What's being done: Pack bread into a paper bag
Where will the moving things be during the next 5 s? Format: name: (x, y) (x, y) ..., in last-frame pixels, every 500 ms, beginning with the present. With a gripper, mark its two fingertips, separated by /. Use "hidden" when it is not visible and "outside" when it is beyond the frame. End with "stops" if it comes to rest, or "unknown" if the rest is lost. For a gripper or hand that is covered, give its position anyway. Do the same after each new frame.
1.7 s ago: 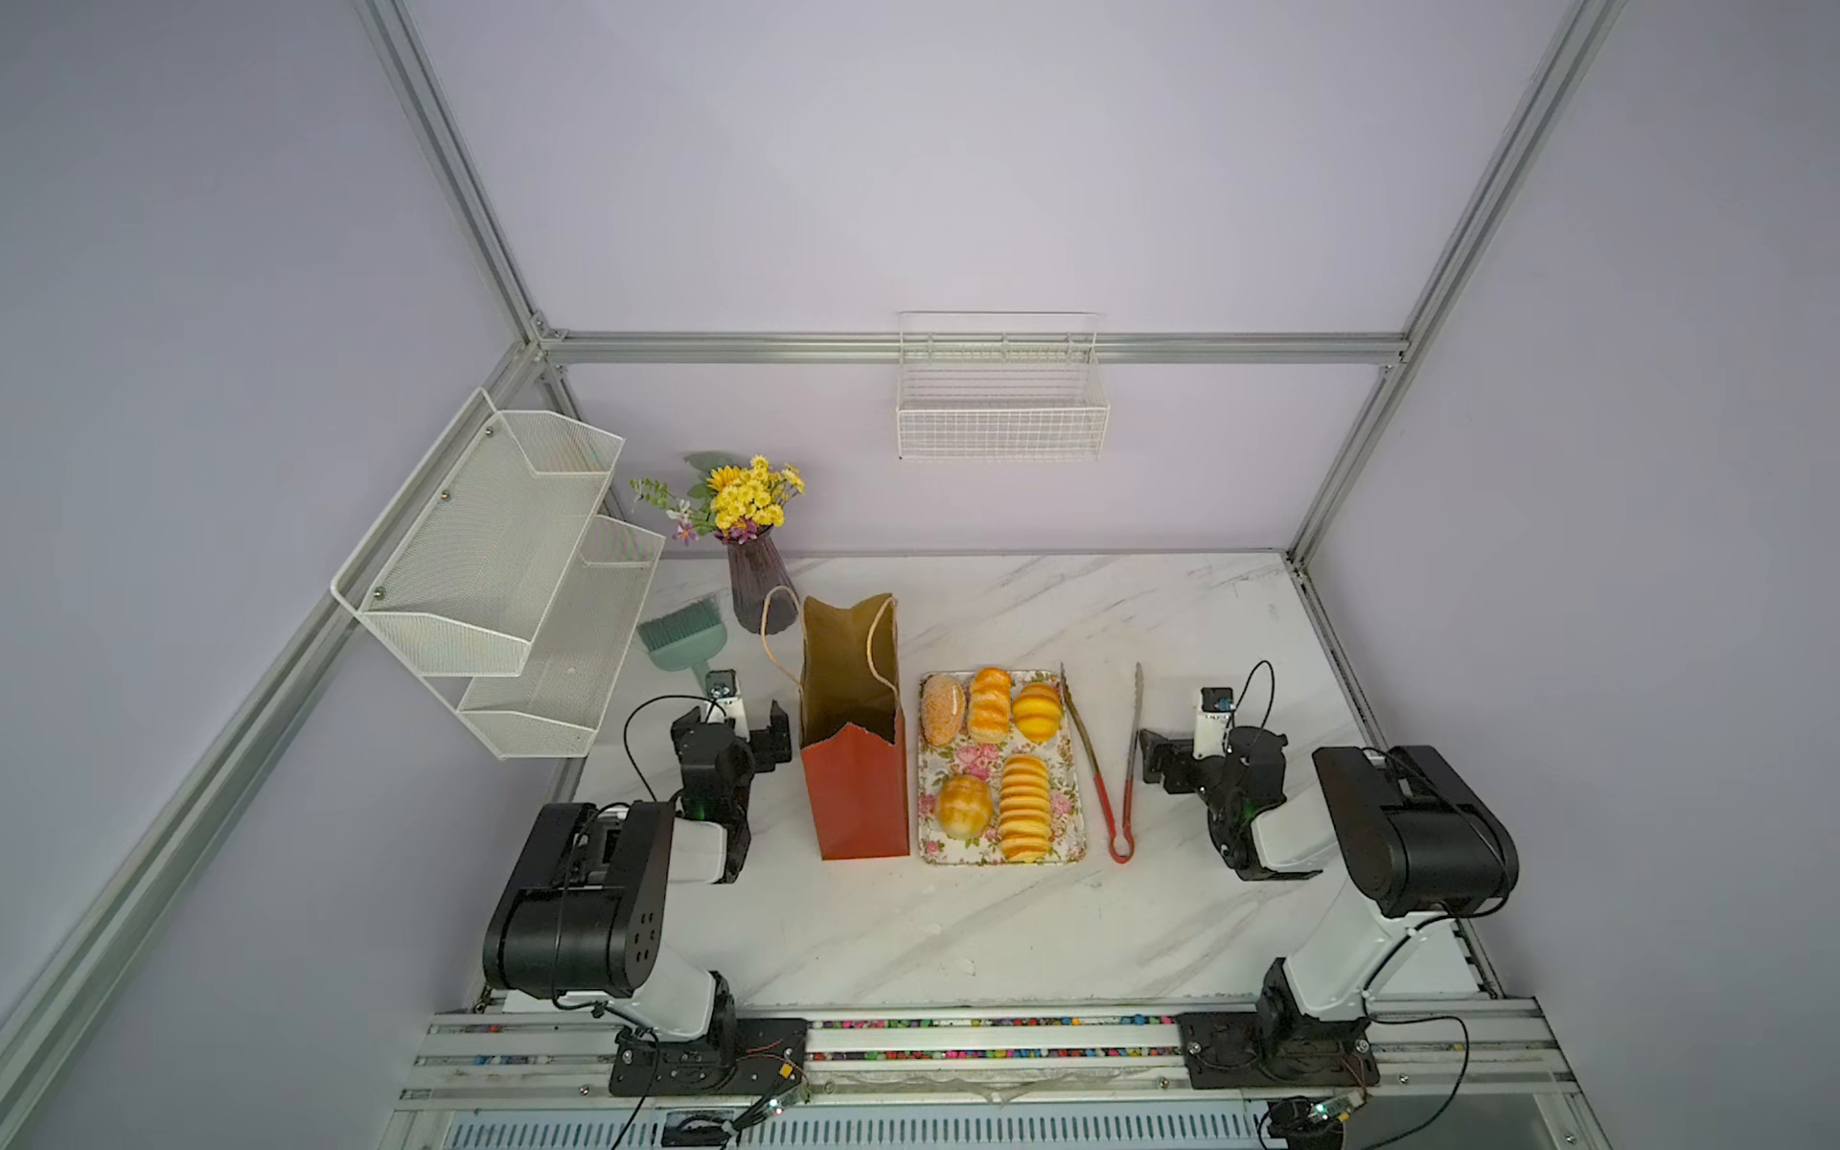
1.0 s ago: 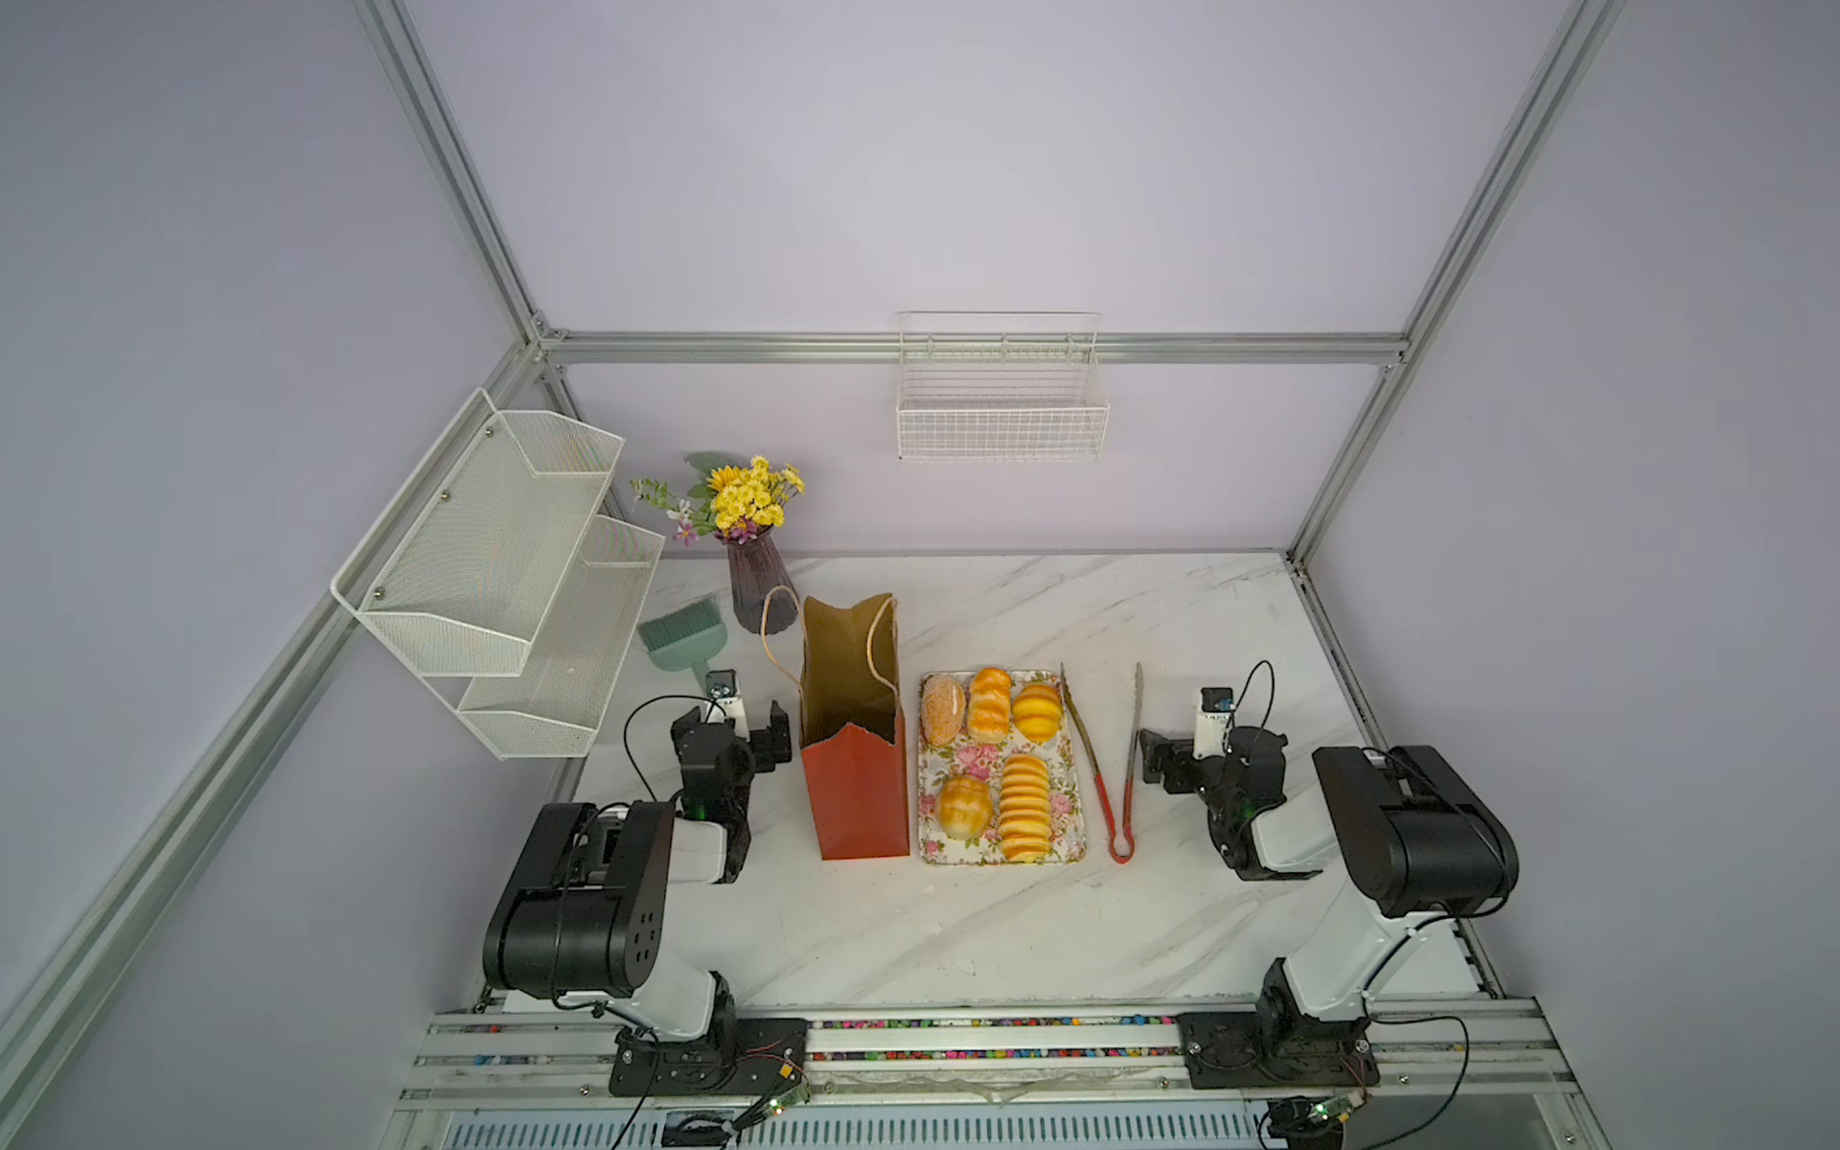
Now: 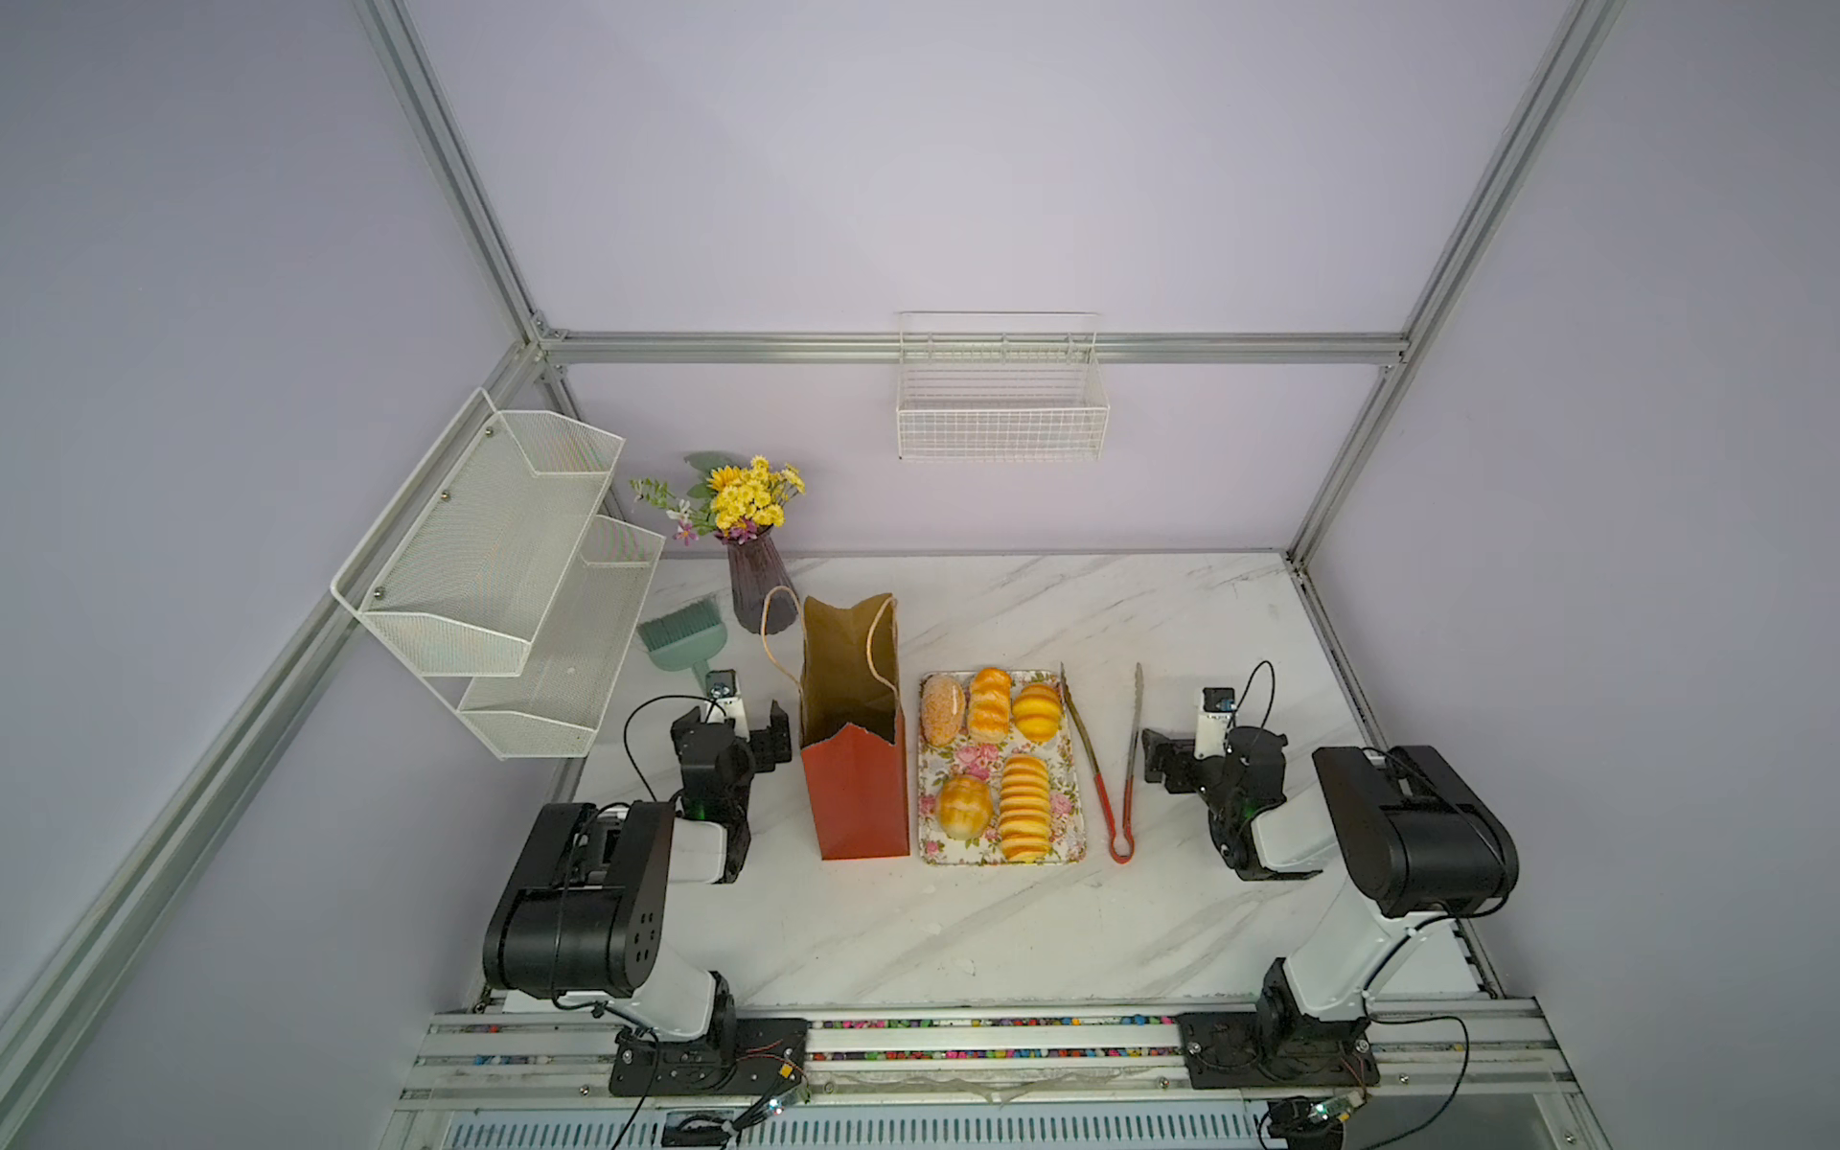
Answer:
robot's left gripper: (704, 710)/(774, 706) (694, 705)/(766, 700) (693, 608)/(767, 587) (779, 605)/(834, 574) (697, 611)/(773, 577) (737, 560)/(770, 540) (723, 473)/(754, 465) (801, 669)/(863, 646) (806, 685)/(822, 681) (798, 663)/(799, 663) (768, 639)/(827, 631)
robot's right gripper: (1145, 735)/(1205, 733) (1150, 733)/(1211, 734) (1163, 649)/(1228, 661) (1155, 576)/(1212, 589) (1129, 602)/(1188, 609) (1111, 575)/(1167, 579) (1113, 565)/(1160, 575) (1141, 594)/(1213, 602) (1130, 619)/(1201, 625) (1129, 619)/(1200, 625) (1113, 638)/(1182, 640)

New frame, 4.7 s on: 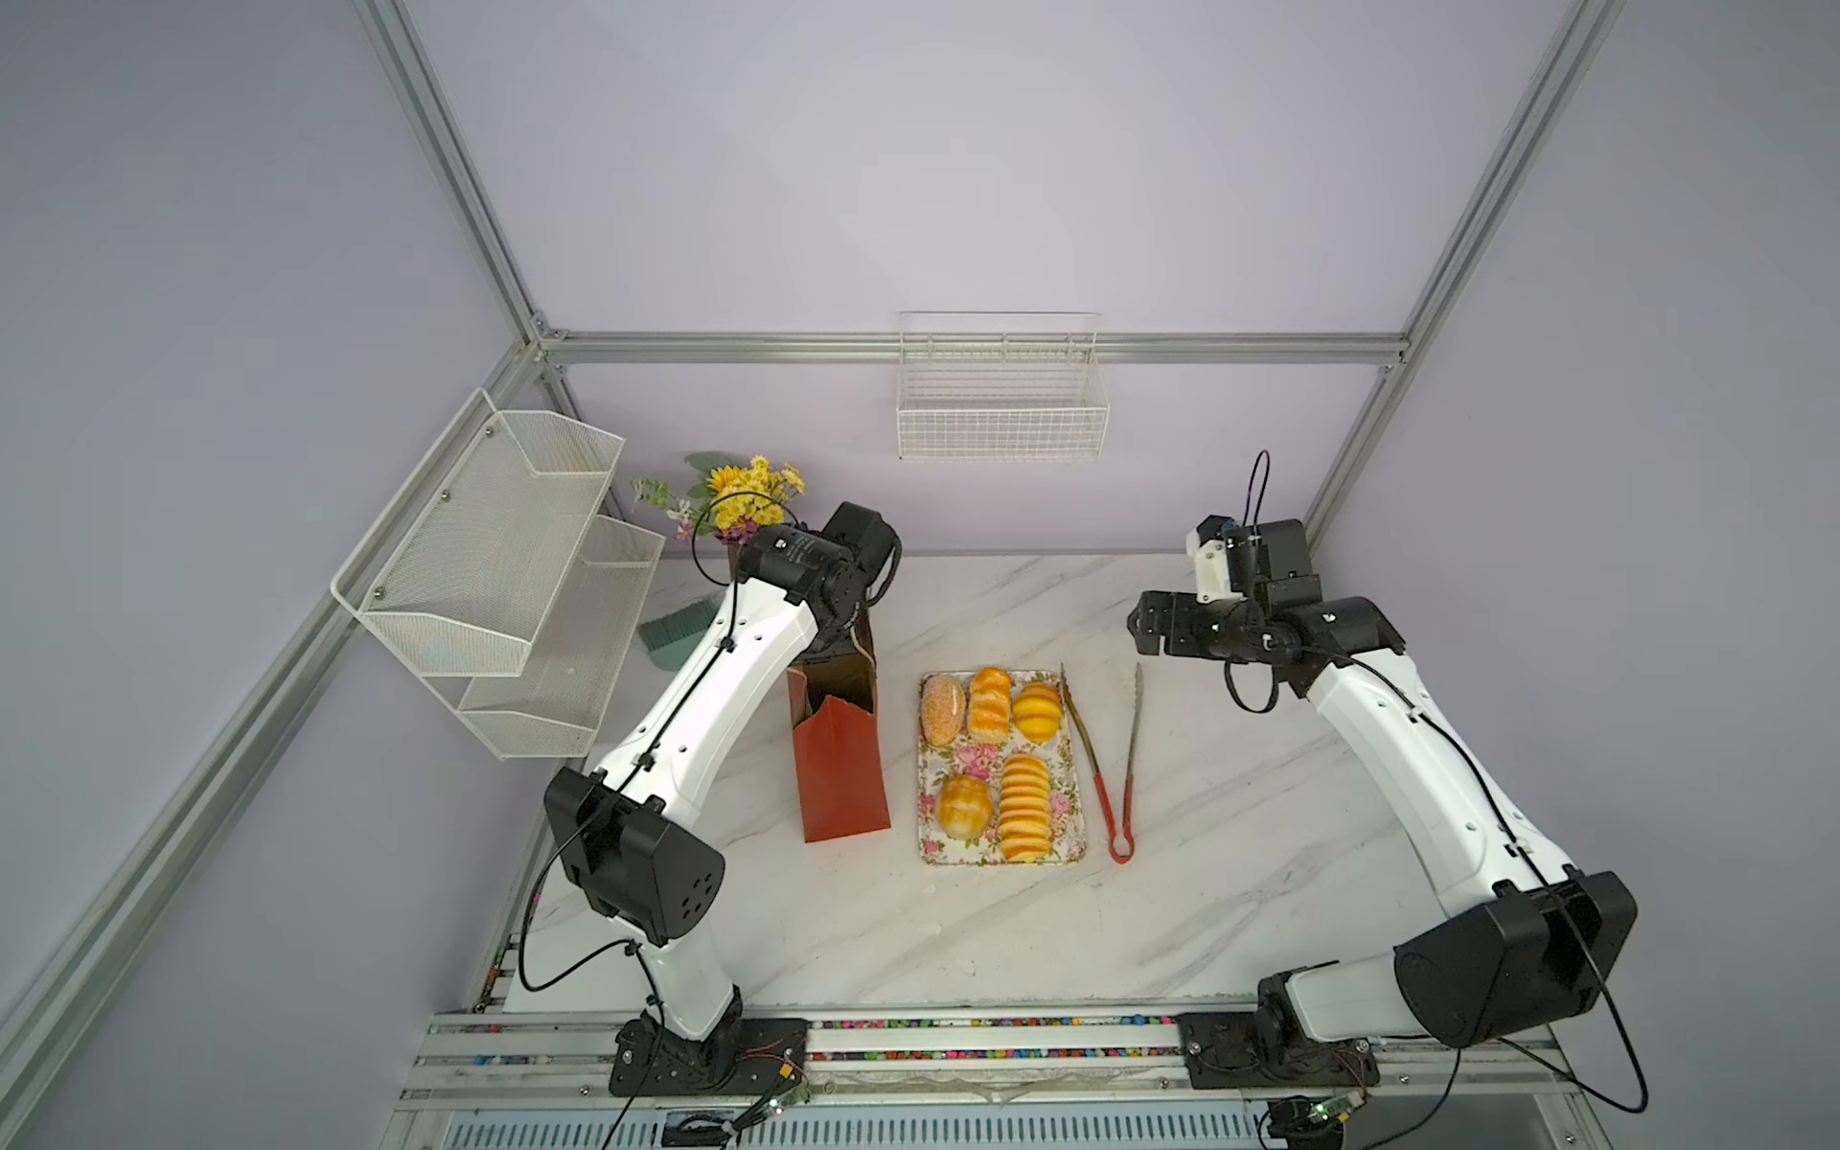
red-handled metal tongs: (1107, 765) (1107, 765) (1107, 765) (1106, 765) (1105, 765) (1108, 765) (1129, 767) (1123, 716) (1103, 728) (1090, 735) (1085, 736)
robot's left gripper: (796, 645)/(797, 644) (761, 637)/(838, 627) (738, 591)/(826, 572) (744, 575)/(832, 554) stops
robot's right gripper: (1127, 622)/(1197, 628) (1085, 669)/(1153, 667) (1103, 778)/(1177, 775) (1091, 796)/(1162, 794) (1086, 789)/(1151, 786) (1089, 781)/(1126, 784) (1128, 793)/(1136, 793) (1108, 722)/(1133, 724) (1087, 739)/(1114, 742) (1078, 750)/(1110, 753) (1084, 758)/(1094, 759)

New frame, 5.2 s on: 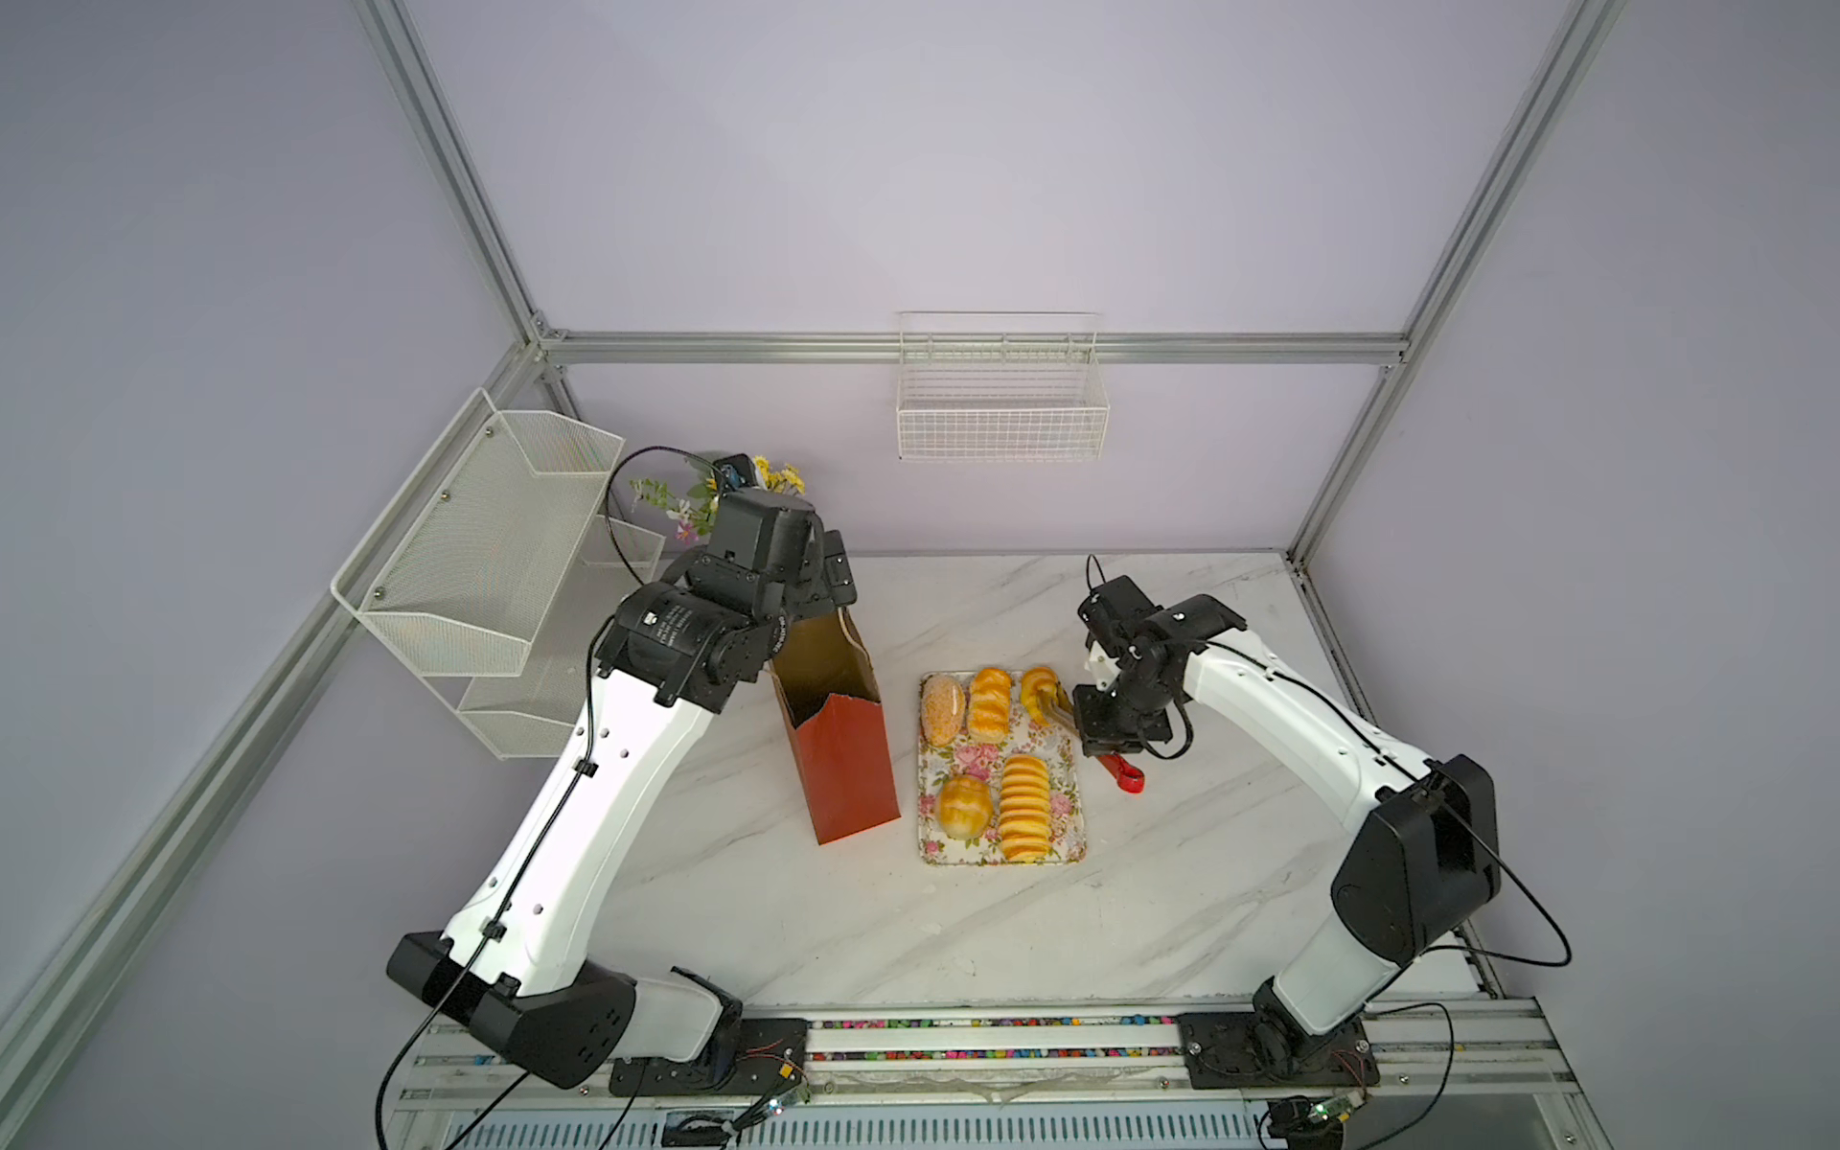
red-handled metal tongs: (1084, 736) (1026, 635) (963, 590) (920, 649) (923, 702) (929, 697) (936, 691) (981, 706) (1036, 726) (1090, 746) (1070, 764)
small croissant: (1041, 696) (951, 556) (857, 491) (799, 572) (802, 650) hidden hidden hidden hidden hidden hidden
robot's left gripper: (738, 575)/(827, 553) (710, 562)/(802, 537) (628, 545)/(725, 502) (593, 557)/(691, 505) (615, 568)/(711, 520) (638, 574)/(730, 527) (651, 573)/(742, 530) (654, 572)/(745, 529) (679, 571)/(770, 535) (656, 623)/(748, 576) (698, 641)/(788, 605)
robot's right gripper: (1086, 750)/(1095, 750) (1049, 631)/(1057, 631) (961, 602)/(966, 601) (915, 690)/(921, 688) (928, 725)/(936, 722) (939, 711)/(949, 706) (935, 721)/(960, 707) (949, 694)/(970, 680) (1061, 640)/(1092, 627) (1088, 747)/(1121, 736) (1052, 773)/(1089, 765)

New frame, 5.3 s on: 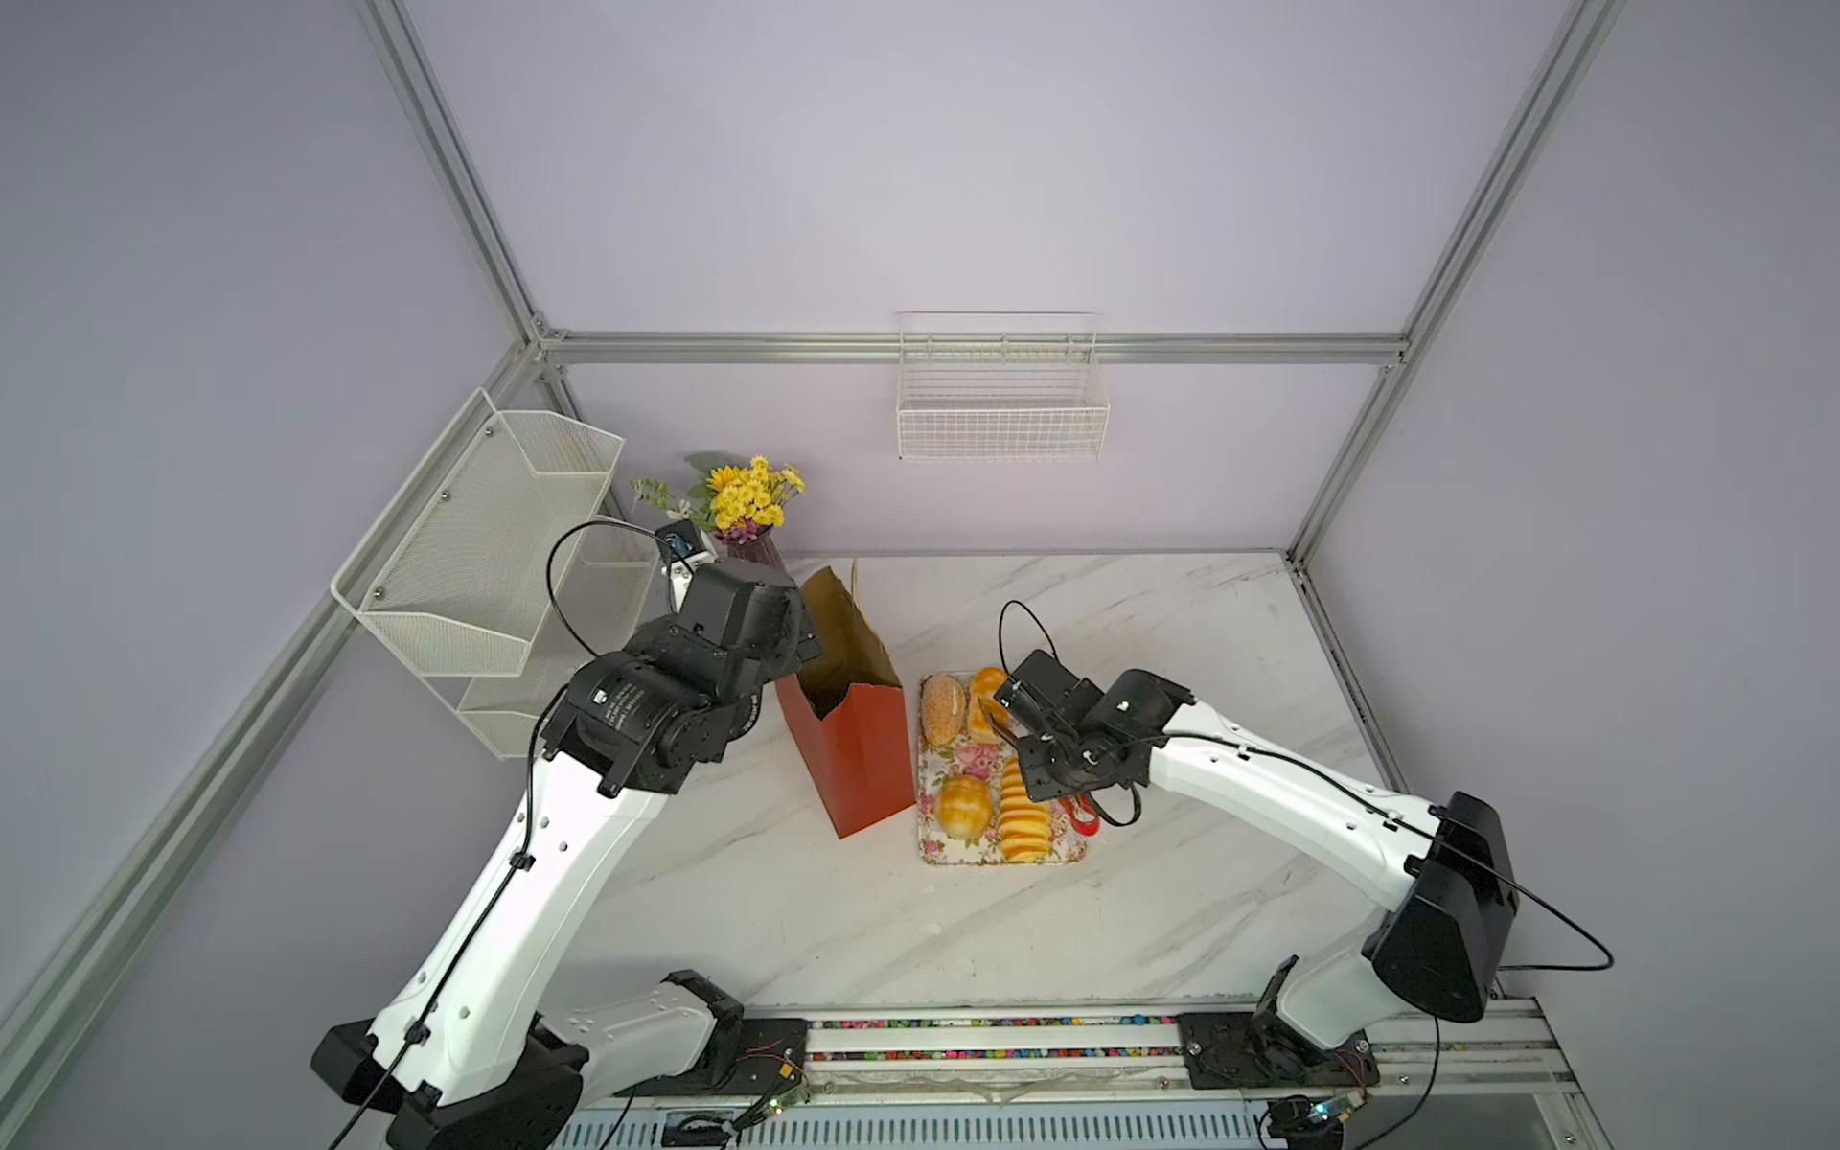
red-handled metal tongs: (1041, 762) (1029, 765) (1027, 774) (1022, 776) (1017, 761) (1000, 730) (948, 685) (924, 691) (934, 729) (934, 728) (925, 715)
twisted bread roll: (989, 704) (989, 704) (989, 704) (989, 706) (991, 698) (956, 651) (860, 570) (819, 568) (844, 622) (847, 641) (836, 670)
robot's left gripper: (695, 641)/(787, 607) (696, 633)/(790, 604) (701, 626)/(795, 602) (704, 611)/(799, 589) (705, 611)/(800, 589) (701, 609)/(796, 587) (645, 582)/(747, 553) (610, 572)/(716, 540) (625, 583)/(730, 552) (631, 616)/(734, 583) (629, 628)/(732, 595)
robot's right gripper: (1033, 774)/(1068, 768) (1017, 776)/(1052, 773) (1026, 792)/(1063, 790) (1001, 785)/(1039, 785) (1012, 792)/(1034, 792) (1016, 728)/(1031, 728) (946, 619)/(959, 617) (917, 715)/(928, 712) (944, 747)/(958, 743) (926, 746)/(952, 736) (912, 726)/(939, 715)

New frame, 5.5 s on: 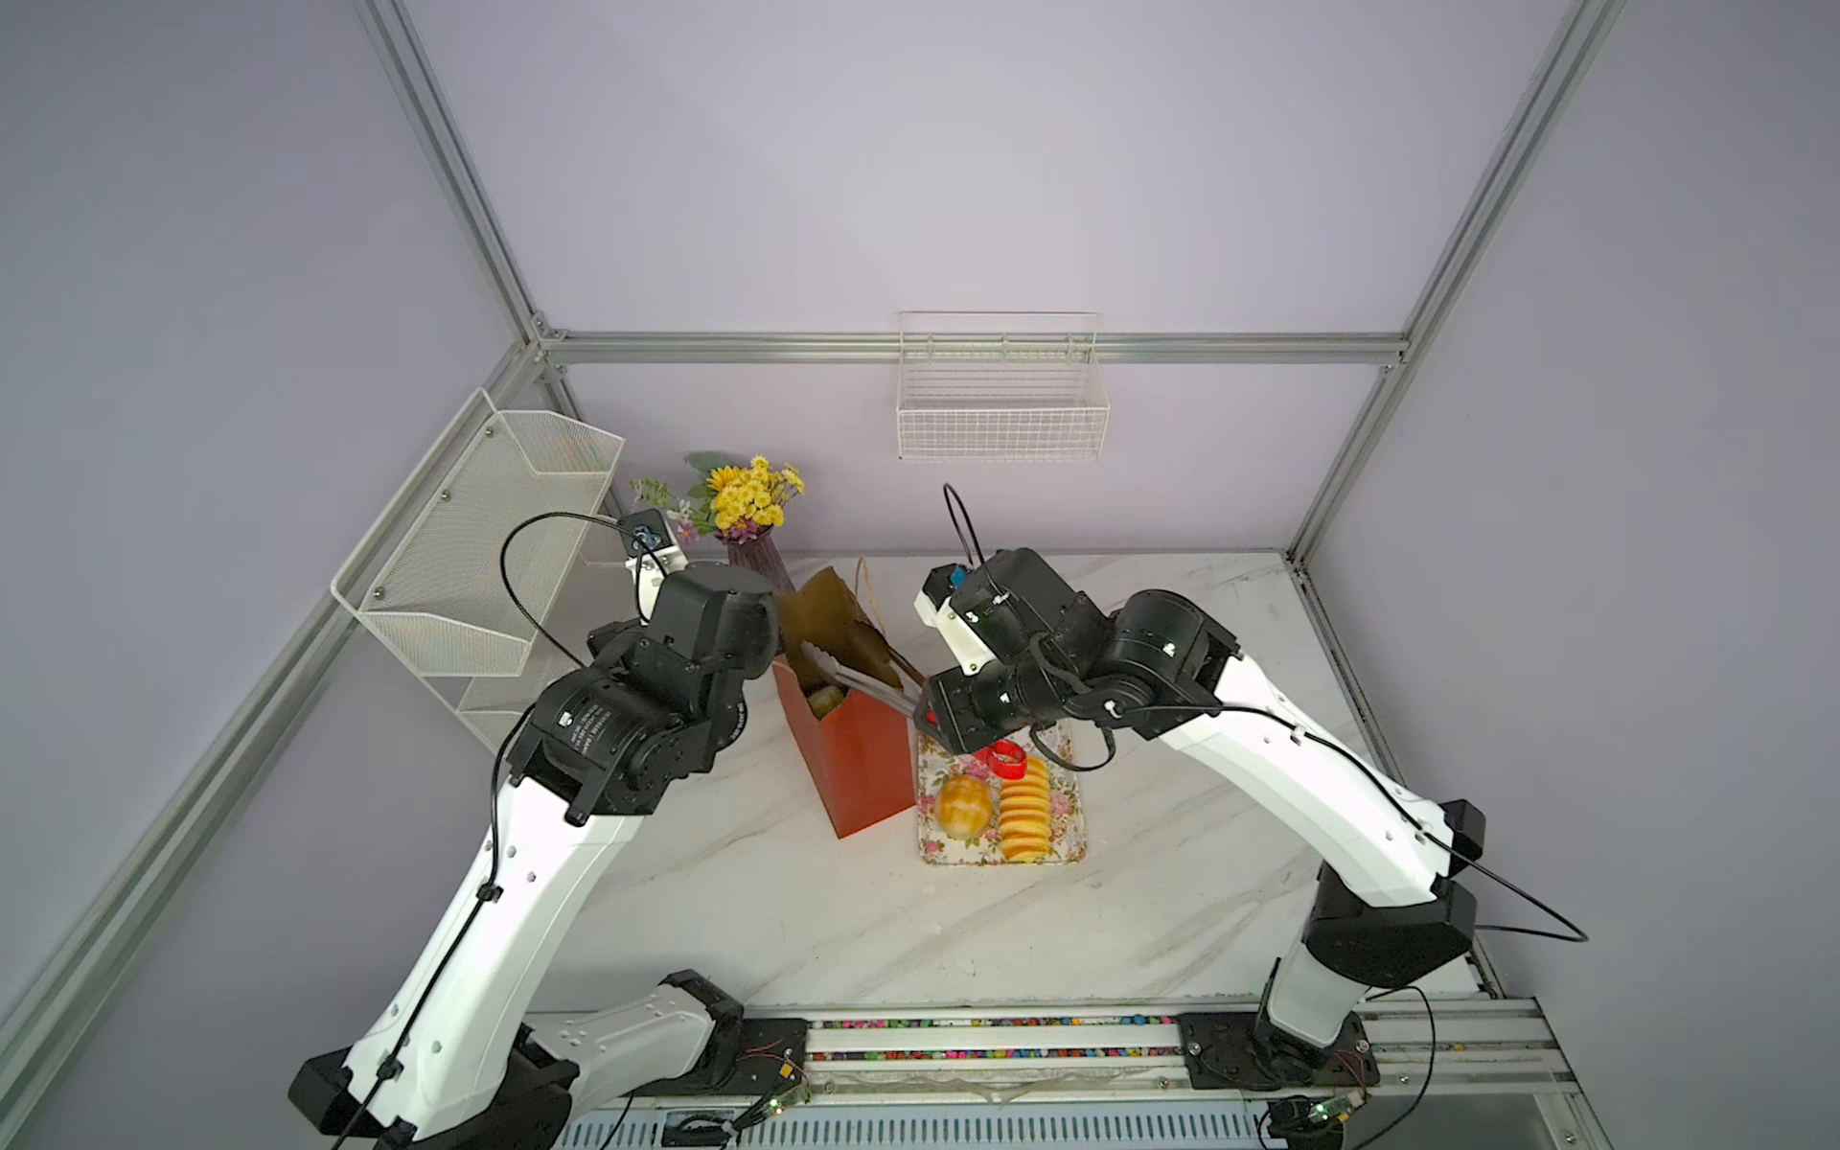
red-handled metal tongs: (917, 701) (943, 615) (1052, 609) (1058, 747) (1024, 788) (998, 770) (987, 764) (976, 758) (970, 749) (977, 713) (951, 649)
oval bread roll: (943, 710) (943, 710) (943, 710) (943, 710) (943, 710) (940, 710) (941, 710) (945, 707) (942, 696) (937, 653) (865, 558)
robot's left gripper: (638, 626)/(739, 594) (662, 616)/(760, 589) (673, 614)/(769, 588) (675, 609)/(771, 582) (675, 607)/(772, 582) (668, 609)/(767, 584) (673, 607)/(770, 584) (678, 602)/(776, 582) (680, 595)/(777, 576) (680, 594)/(777, 576) (660, 583)/(760, 562)
robot's right gripper: (914, 723)/(946, 710) (938, 647)/(966, 632) (1041, 639)/(1074, 626) (1046, 760)/(1076, 750) (1011, 789)/(1045, 786) (993, 782)/(1027, 784) (984, 771)/(1018, 774) (960, 772)/(991, 775) (961, 761)/(978, 761) (981, 718)/(992, 717) (978, 618)/(988, 617)

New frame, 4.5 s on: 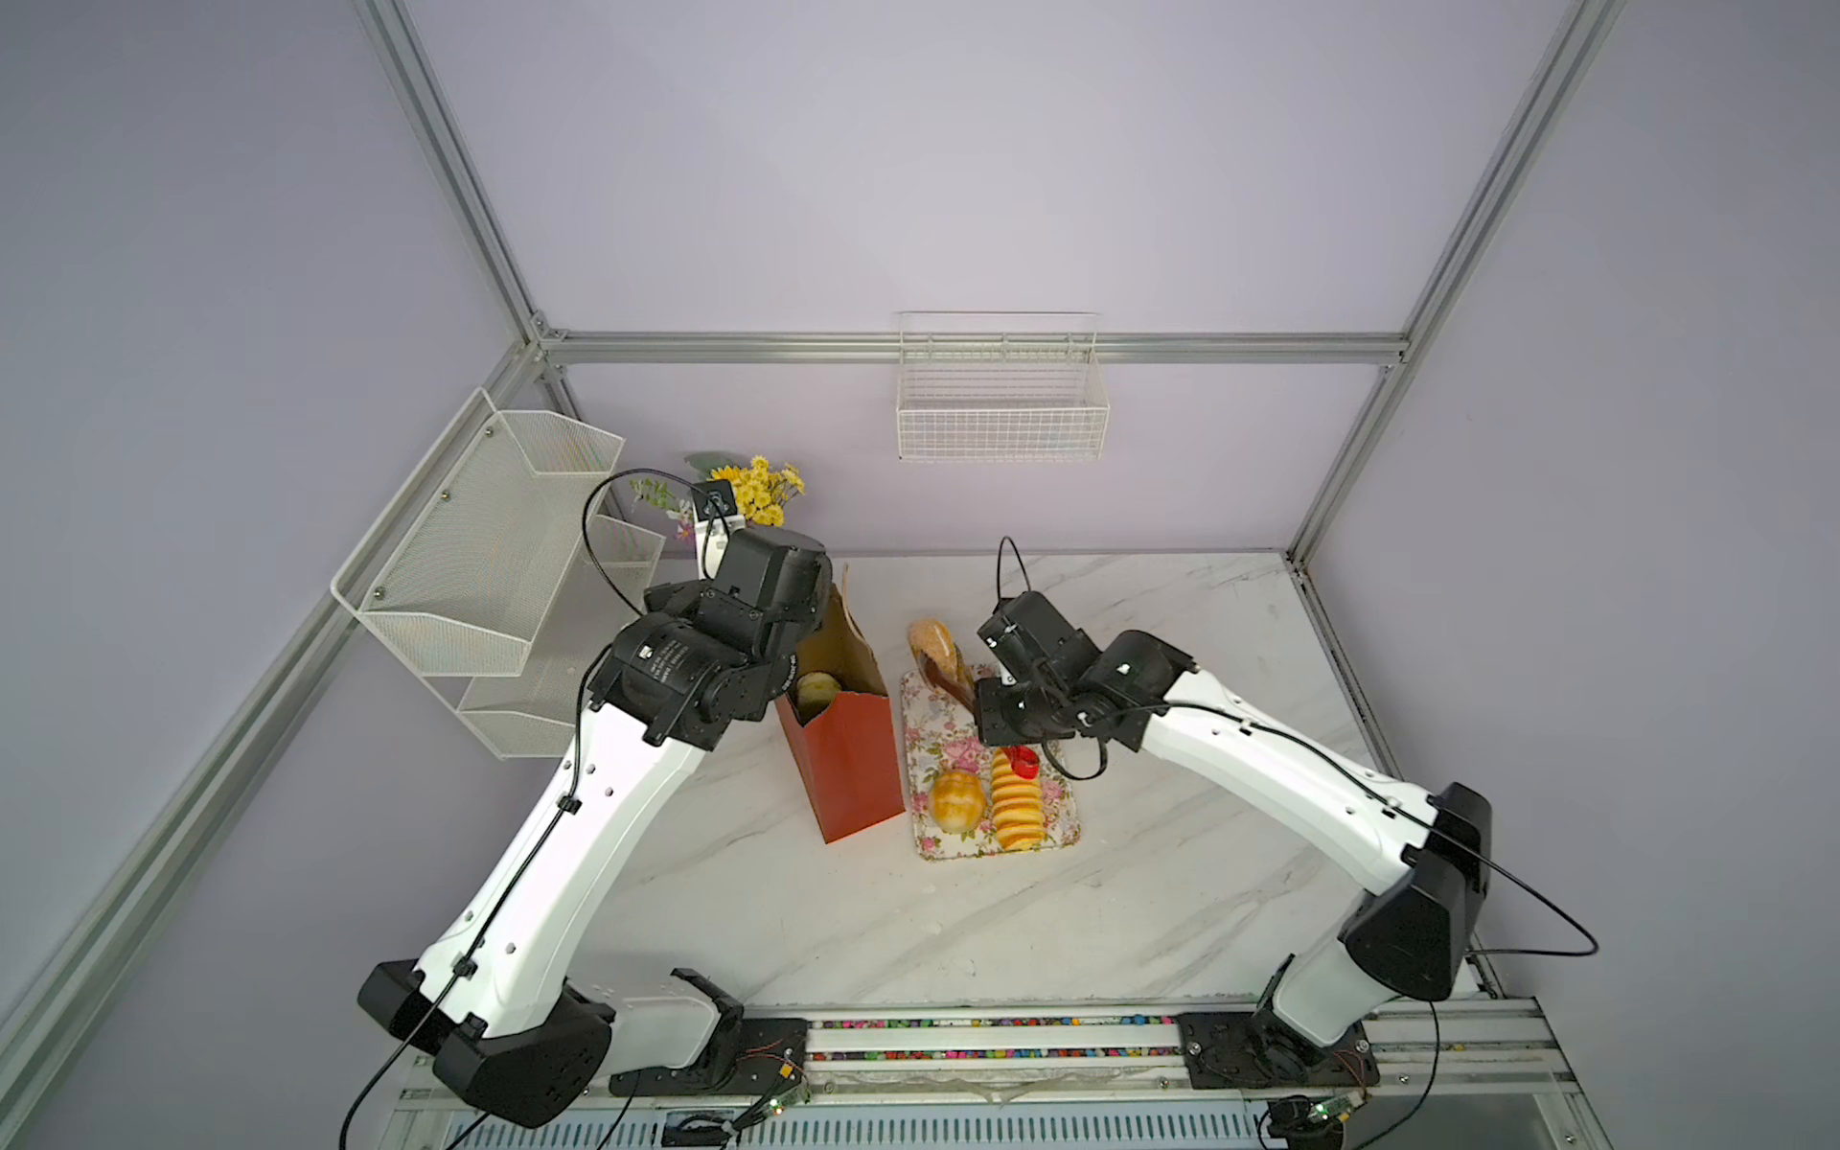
red-handled metal tongs: (977, 713) (951, 649) (928, 657) (915, 678) (918, 688) (929, 704) (925, 699) (947, 672) (1049, 614) (1068, 734) (1045, 796)
oval bread roll: (937, 653) (865, 558) (828, 574) (814, 608) (819, 615) (839, 630) (832, 657) hidden hidden hidden hidden
robot's left gripper: (680, 594)/(777, 576) (660, 583)/(760, 562) (627, 580)/(730, 553) (626, 579)/(730, 551) (623, 576)/(728, 547) (627, 575)/(732, 547) (629, 576)/(733, 549) (630, 576)/(734, 549) (636, 575)/(739, 550) (644, 575)/(747, 551) (659, 575)/(759, 553)
robot's right gripper: (981, 717)/(992, 717) (978, 618)/(988, 617) (941, 678)/(948, 676) (923, 701)/(931, 699) (903, 693)/(911, 690) (938, 717)/(949, 713) (929, 721)/(956, 710) (926, 712)/(953, 700) (1092, 615)/(1123, 603) (1066, 762)/(1095, 756) (1040, 809)/(1072, 804)

